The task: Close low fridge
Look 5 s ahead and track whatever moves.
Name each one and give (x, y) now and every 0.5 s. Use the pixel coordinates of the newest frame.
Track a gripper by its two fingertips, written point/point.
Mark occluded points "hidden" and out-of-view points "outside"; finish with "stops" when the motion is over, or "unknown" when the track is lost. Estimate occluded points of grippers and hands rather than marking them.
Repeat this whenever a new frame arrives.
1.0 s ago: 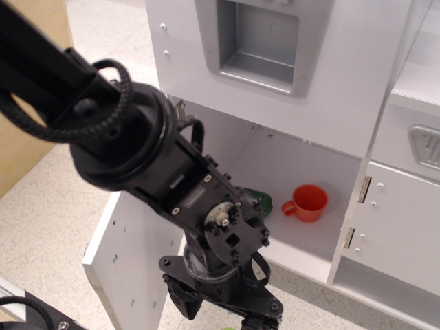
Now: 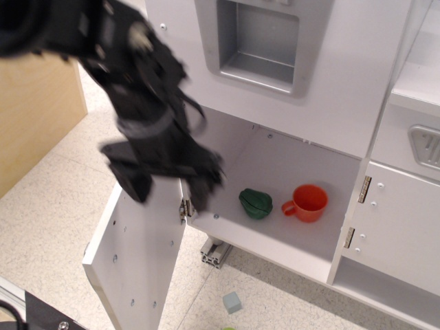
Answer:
white lower fridge door: (137, 247) (137, 247) (137, 247) (174, 246) (219, 232) (215, 234) (216, 234) (216, 234) (240, 221) (252, 203) (258, 192)
black robot gripper: (140, 202)/(200, 210) (112, 189)/(167, 198) (112, 203)/(167, 210) (150, 201)/(206, 203) (182, 195)/(239, 193) (164, 189)/(224, 190) (113, 217)/(170, 224) (139, 246)/(191, 248) (198, 258)/(249, 258) (230, 237)/(277, 234) (243, 228)/(289, 224)

